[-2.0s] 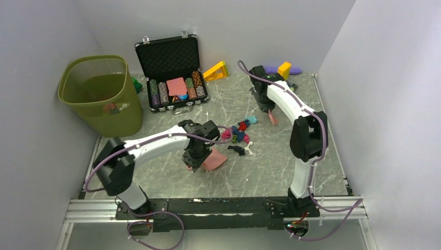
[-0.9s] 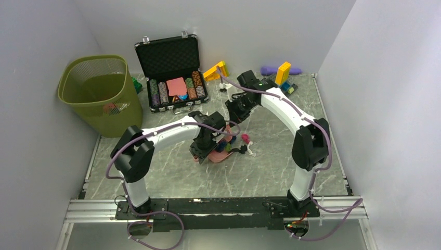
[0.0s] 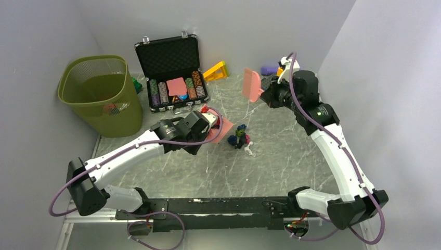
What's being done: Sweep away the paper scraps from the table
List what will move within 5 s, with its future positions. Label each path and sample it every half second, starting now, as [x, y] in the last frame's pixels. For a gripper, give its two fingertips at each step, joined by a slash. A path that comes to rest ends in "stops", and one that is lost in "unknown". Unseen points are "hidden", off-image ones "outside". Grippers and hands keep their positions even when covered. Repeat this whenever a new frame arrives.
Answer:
pink dustpan: [216, 131] [168, 83] [127, 50] [103, 55] [135, 70] [183, 87] [215, 117] [211, 138] [208, 145] [211, 149] [215, 151]
pink hand brush: [254, 86] [259, 87] [262, 86] [260, 88] [264, 98] [269, 111] [270, 129] [261, 140] [259, 134] [246, 131] [233, 126]
small magenta paper scrap: [247, 139] [247, 139] [247, 139] [247, 139] [247, 139] [247, 139] [247, 139] [247, 139] [241, 131] [232, 136] [225, 144]
dark blue paper scrap: [232, 140] [232, 140] [232, 140] [232, 140] [232, 140] [232, 140] [232, 140] [232, 140] [232, 140] [225, 145] [219, 151]
black paper scrap: [241, 142] [241, 142] [241, 142] [241, 142] [241, 142] [241, 142] [241, 142] [241, 142] [241, 141] [235, 145] [231, 149]
robot's left gripper: [192, 144]/[197, 148] [166, 114]/[172, 115] [136, 81]/[139, 78] [120, 80]/[117, 76] [117, 74]/[114, 71] [170, 73]/[172, 71] [197, 135]/[202, 138] [188, 143]/[192, 147] [187, 149]/[190, 153] [190, 153]/[194, 157] [194, 155]/[197, 159]
robot's right gripper: [263, 94]/[264, 94] [269, 95]/[270, 95] [270, 96]/[271, 96] [269, 98]/[270, 98] [267, 100]/[268, 100] [273, 108]/[274, 108] [272, 128]/[274, 128] [259, 139]/[260, 139] [254, 131]/[255, 130] [254, 127]/[255, 126] [235, 124]/[236, 124]

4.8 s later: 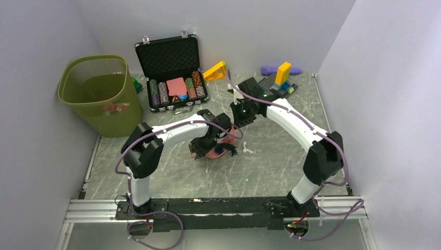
pink dustpan: [214, 150] [215, 151] [214, 151] [215, 153] [216, 158] [218, 161] [220, 160] [223, 156] [223, 147] [194, 103] [151, 67]
pink hand brush: [234, 131] [233, 118] [234, 106] [224, 122] [241, 127] [258, 129] [244, 136] [247, 128] [266, 113] [277, 108] [272, 111]
dark blue paper scrap: [219, 149] [218, 152] [218, 152] [218, 154] [218, 158] [219, 160] [221, 161] [222, 158] [220, 151] [194, 110] [151, 76]
black paper scrap: [230, 148] [232, 150] [234, 150] [233, 150] [233, 150] [232, 151] [231, 151] [229, 151] [226, 145] [199, 102] [151, 68]
white paper scrap: [247, 148] [247, 148] [247, 148] [247, 148] [247, 148] [245, 148] [240, 148] [235, 146] [230, 136] [198, 88] [146, 58]
robot's left gripper: [193, 155]/[196, 158] [195, 161]/[198, 165] [195, 161]/[199, 164] [195, 163]/[199, 165] [193, 168]/[197, 172] [195, 169]/[198, 173] [196, 169]/[200, 173] [200, 168]/[203, 171] [201, 161]/[205, 164] [183, 125]/[189, 127] [142, 81]/[148, 80]
robot's right gripper: [236, 127]/[237, 127] [243, 121]/[244, 120] [240, 108]/[240, 107] [225, 127]/[226, 127] [245, 125]/[246, 125] [270, 136]/[271, 136] [241, 138]/[242, 138] [246, 137]/[247, 137] [274, 121]/[275, 121] [283, 119]/[285, 119] [276, 122]/[277, 122]

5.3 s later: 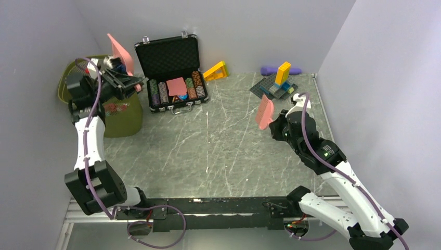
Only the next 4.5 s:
pink dustpan: [123, 59] [98, 58] [100, 50] [126, 37] [209, 103] [215, 114] [215, 123] [210, 122] stops
pink hand brush: [266, 114] [263, 114] [261, 113] [261, 113] [259, 117] [257, 121] [256, 122] [238, 127] [238, 121] [240, 121]
robot's left gripper: [142, 82]/[142, 78] [124, 74]/[121, 72] [125, 73]/[123, 71] [146, 59]/[150, 58] [193, 122]/[198, 123] [198, 132]/[203, 133] [192, 138]/[209, 142] [181, 129]/[200, 133] [180, 133]/[198, 136] [177, 134]/[196, 138]
robot's right gripper: [272, 124]/[273, 124] [269, 124]/[270, 124] [268, 123]/[269, 124] [267, 123]/[268, 123] [265, 126]/[266, 126] [263, 130]/[264, 130] [261, 131]/[262, 131] [246, 135]/[246, 136] [243, 109]/[250, 119] [258, 113]/[270, 121]

